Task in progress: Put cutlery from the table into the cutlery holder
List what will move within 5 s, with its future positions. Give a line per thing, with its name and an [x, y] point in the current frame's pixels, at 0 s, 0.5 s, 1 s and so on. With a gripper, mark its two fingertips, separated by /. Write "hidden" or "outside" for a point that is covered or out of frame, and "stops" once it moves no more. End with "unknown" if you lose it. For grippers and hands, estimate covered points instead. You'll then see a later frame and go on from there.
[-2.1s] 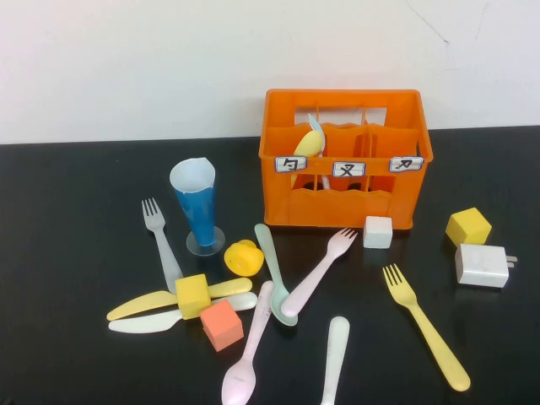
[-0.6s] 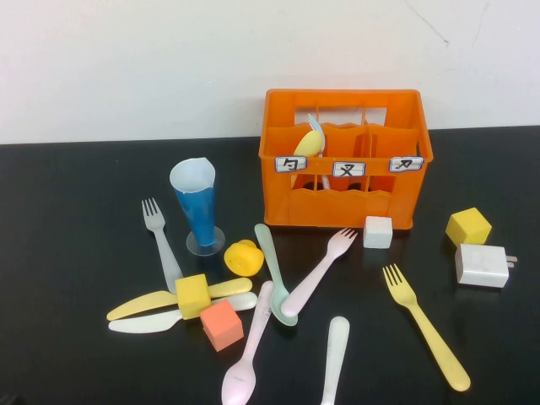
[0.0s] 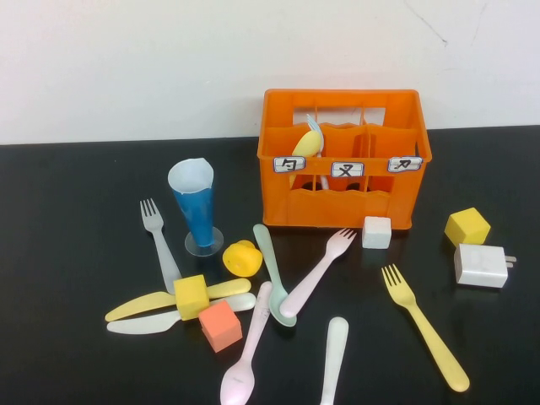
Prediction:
white plastic fork: [331, 384] [331, 384] [331, 384] [331, 384] [328, 383] [314, 376] [301, 363] [327, 310] [306, 228] [273, 139] [301, 89]
robot's left gripper: outside [68, 346]/[68, 346] [179, 331]/[179, 331] [289, 365]/[292, 368] [312, 375]/[347, 398] [313, 370]/[325, 378] [305, 367]/[314, 374] [344, 300]/[354, 310] [352, 243]/[362, 253] [263, 122]/[275, 128] [220, 61]/[231, 63]

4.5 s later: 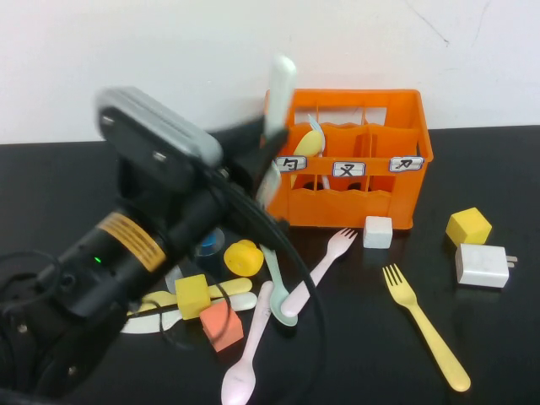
white plastic fork: [273, 139] [301, 89] [329, 57] [356, 100] [349, 145] [329, 152] stops
mint green plastic spoon: [277, 279] [277, 279] [277, 279] [277, 279] [277, 279] [277, 279] [277, 279] [277, 279] [277, 279] [278, 280] [300, 286]
pink plastic fork: [319, 272] [319, 272] [319, 272] [319, 272] [319, 272] [319, 272] [319, 272] [319, 272] [319, 272] [319, 272] [333, 276]
robot's left gripper: [263, 122]/[275, 128] [220, 61]/[231, 63] [341, 44]/[351, 47] [348, 90]/[357, 94] [338, 95]/[362, 103] [288, 118]/[291, 119] [233, 286]/[233, 286] [252, 341]/[275, 359] [248, 335]/[277, 352] [256, 336]/[286, 352] [271, 337]/[276, 340]

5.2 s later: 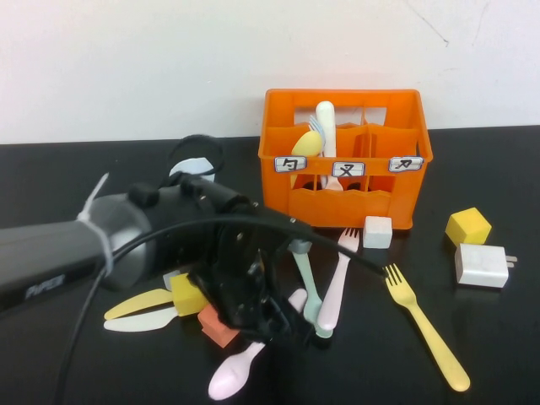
pink plastic spoon: [254, 349] [244, 355] [236, 360] [239, 361] [239, 369] [239, 370] [239, 370] [238, 370] [245, 330] [268, 221] [291, 103]
robot's left gripper: [271, 337]/[274, 339] [251, 353]/[259, 358] [250, 351]/[278, 372] [259, 353]/[267, 359] [254, 338]/[254, 338] [234, 346]/[252, 361] [259, 338]/[285, 358] [272, 345]/[284, 355] [268, 329]/[280, 338] [294, 155]/[310, 165] [279, 58]/[296, 63]

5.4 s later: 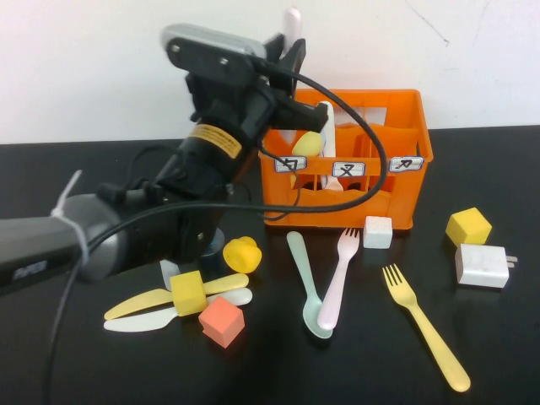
white plastic fork: [329, 152] [346, 151] [353, 151] stops
light blue plastic fork: [321, 154] [328, 157] stops
robot's left gripper: [286, 46]/[299, 48] [283, 58]/[311, 64] [228, 63]/[229, 63] [159, 208]/[159, 208] [95, 292]/[96, 292] outside outside stops

